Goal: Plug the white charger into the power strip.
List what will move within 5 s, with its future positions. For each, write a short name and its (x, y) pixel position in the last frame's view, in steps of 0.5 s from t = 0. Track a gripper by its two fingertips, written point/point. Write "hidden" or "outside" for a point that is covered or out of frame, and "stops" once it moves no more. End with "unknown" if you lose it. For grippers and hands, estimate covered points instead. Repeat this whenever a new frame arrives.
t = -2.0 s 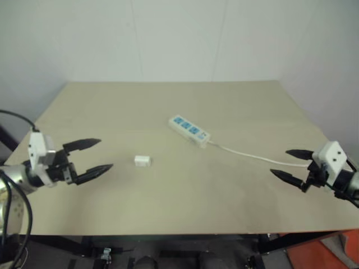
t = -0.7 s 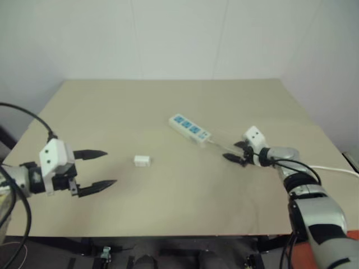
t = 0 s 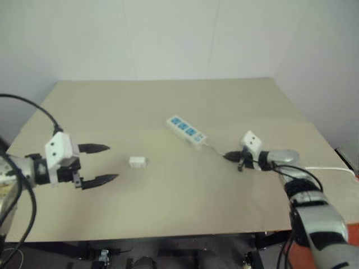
white power strip with blue sockets: (186, 132) (187, 142) (187, 142) (187, 142) (186, 142) (185, 142) (192, 144) (211, 157) (211, 157) (209, 157) (208, 156)
left gripper: (111, 147)/(119, 174) (123, 141)/(128, 167) (125, 142)/(129, 168) (125, 142)/(129, 168) (124, 142)/(128, 169) (124, 142)/(128, 169) (131, 128)/(130, 156) (151, 128)/(154, 145) (153, 146)/(155, 163) (146, 155)/(148, 171) (139, 156)/(140, 172)
right gripper: (227, 153)/(223, 156) (218, 169)/(213, 177) (215, 151)/(198, 163) (203, 145)/(186, 155) (201, 147)/(184, 155) (199, 147)/(183, 154) (208, 148)/(194, 156) (231, 159)/(220, 173) (231, 160)/(218, 174) (228, 159)/(215, 172) (227, 159)/(214, 172)

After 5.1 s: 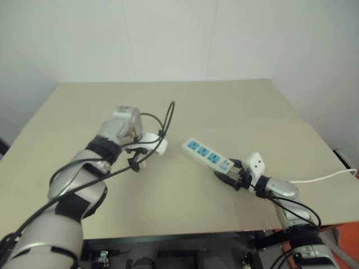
white power strip with blue sockets: (208, 156) (208, 156) (202, 158) (188, 164) (173, 172) (169, 176) stops
white charger: (137, 162) (137, 163) (144, 153) (163, 129) (172, 136) (176, 160) (179, 165) (179, 167) (179, 169) (180, 171) (181, 173)
left gripper: (138, 156)/(138, 172) (138, 158)/(138, 171) (146, 149)/(147, 159) (166, 122)/(170, 132) (176, 127)/(181, 136) (180, 151)/(184, 160) (183, 156)/(187, 165) (183, 158)/(187, 167) (183, 160)/(187, 169) (184, 162)/(187, 172) (184, 165)/(188, 174)
right gripper: (227, 159)/(214, 171) (226, 159)/(213, 171) (221, 159)/(209, 173) (208, 160)/(200, 177) (194, 163)/(190, 182) (189, 165)/(187, 186) (189, 165)/(186, 186) (189, 165)/(186, 186) (190, 166)/(186, 186) (191, 166)/(187, 186) (192, 167)/(188, 187)

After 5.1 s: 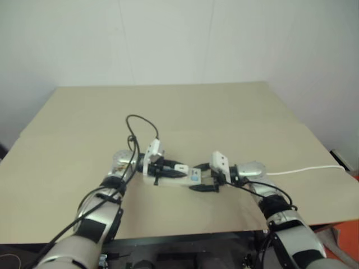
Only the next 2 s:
white power strip with blue sockets: (172, 177) (172, 177) (172, 178) (176, 178) (180, 177)
white charger: (181, 173) (180, 174) (181, 175) (184, 174) (189, 174)
left gripper: (185, 165)/(188, 175) (179, 164)/(180, 179) (168, 161)/(168, 180) (143, 153)/(147, 173) (126, 156)/(131, 180)
right gripper: (192, 168)/(188, 187) (192, 169)/(188, 189) (192, 170)/(188, 190) (202, 171)/(198, 193) (230, 170)/(229, 192)

